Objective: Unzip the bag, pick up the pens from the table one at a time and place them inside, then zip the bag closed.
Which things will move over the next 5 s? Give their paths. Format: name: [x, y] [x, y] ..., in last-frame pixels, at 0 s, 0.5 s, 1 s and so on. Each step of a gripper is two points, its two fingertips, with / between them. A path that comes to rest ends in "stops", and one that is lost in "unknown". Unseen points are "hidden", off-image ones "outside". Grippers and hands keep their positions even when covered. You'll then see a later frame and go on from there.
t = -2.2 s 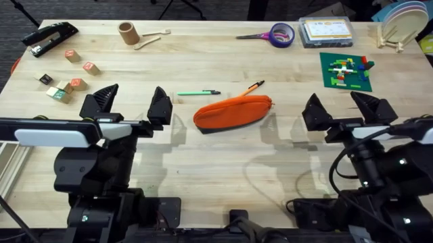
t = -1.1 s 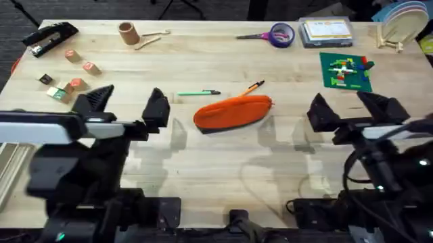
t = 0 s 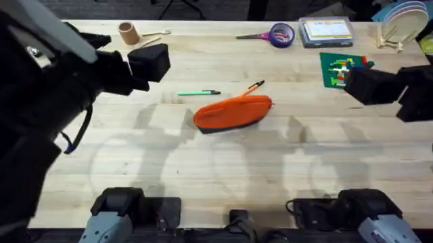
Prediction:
robot's left gripper: [110, 36]/[157, 42] [139, 45]/[179, 60] [167, 75]/[191, 111] [171, 75]/[189, 117] [175, 86]/[190, 124] [187, 92]/[197, 123] [205, 97]/[210, 124] [207, 108]/[208, 116] [208, 112]/[208, 112] stops
robot's right gripper: [354, 68]/[404, 66] [350, 66]/[399, 64] [350, 66]/[399, 64] [350, 66]/[399, 64] [350, 66]/[399, 64] [350, 66]/[399, 64] [350, 66]/[399, 64] [350, 66]/[399, 64] [342, 68]/[387, 66] [307, 77]/[339, 76] [296, 88]/[324, 78]

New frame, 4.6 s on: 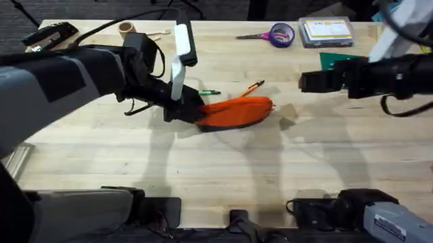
robot's right gripper: [301, 82]/[331, 79] [296, 89]/[324, 76] [294, 91]/[314, 60] [289, 95]/[301, 58] [287, 114]/[291, 79] [283, 115]/[285, 82] [284, 116]/[285, 84] [276, 119]/[275, 91] [270, 116]/[269, 91] [269, 105]/[269, 105] [269, 103]/[269, 103]

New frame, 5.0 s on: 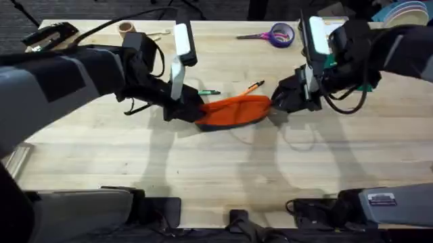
orange zippered pencil bag: [234, 113] [237, 110] [229, 109] [220, 110] [217, 112] [223, 120] [229, 117] [233, 113] stops
robot's right gripper: [269, 103]/[269, 103] [274, 94]/[274, 94] [247, 91]/[247, 90] [220, 100]/[220, 100] [212, 107]/[212, 107] [227, 119]/[214, 81] [251, 95]/[247, 52] [283, 73]/[294, 19] [283, 96]/[288, 48] [283, 93]/[292, 51] [281, 75]/[298, 55]

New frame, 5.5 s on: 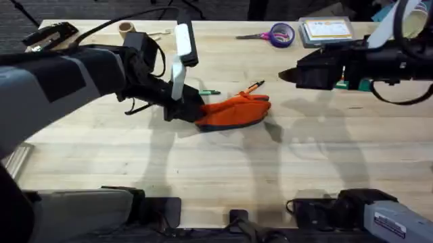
robot's right gripper: [280, 70]/[298, 59] [264, 70]/[291, 57] [254, 78]/[282, 70] [254, 78]/[282, 71] [253, 78]/[281, 71] [241, 90]/[267, 85] [233, 94]/[258, 89] [238, 96]/[253, 92] [246, 94]/[246, 94] [246, 92]/[246, 92] [243, 91]/[243, 91]

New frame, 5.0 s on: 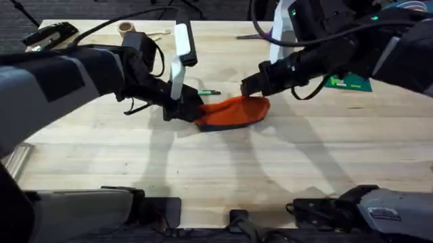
robot's left gripper: [207, 111]/[207, 111] [206, 111]/[206, 111] [206, 111]/[206, 111] [206, 112]/[206, 112] [207, 111]/[207, 111] [205, 98]/[210, 124] [202, 97]/[208, 124] [194, 84]/[202, 117] stops
robot's right gripper: [243, 91]/[243, 91] [213, 97]/[213, 97] [193, 99]/[193, 99] [187, 97]/[203, 88] [196, 100]/[219, 87] [219, 90]/[242, 71] [232, 100]/[252, 76] [237, 100]/[251, 66] [241, 103]/[247, 62] [245, 90]/[247, 75] [247, 96]/[247, 96]

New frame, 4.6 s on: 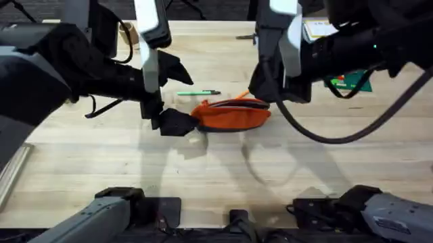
robot's left gripper: [193, 83]/[201, 117] [193, 83]/[201, 117] [193, 83]/[201, 117] [193, 83]/[202, 117] [193, 83]/[202, 117] [193, 83]/[202, 117] [193, 83]/[201, 117] [193, 83]/[201, 117] [188, 80]/[197, 113] [182, 68]/[192, 97] [176, 59]/[187, 85]
robot's right gripper: [247, 87]/[248, 85] [246, 98]/[246, 98] [242, 104]/[242, 104] [238, 104]/[238, 104] [236, 109]/[236, 107] [235, 123]/[237, 95] [234, 122]/[238, 94] [238, 107]/[245, 73] [241, 106]/[249, 71] [249, 105]/[261, 64] [256, 105]/[268, 61]

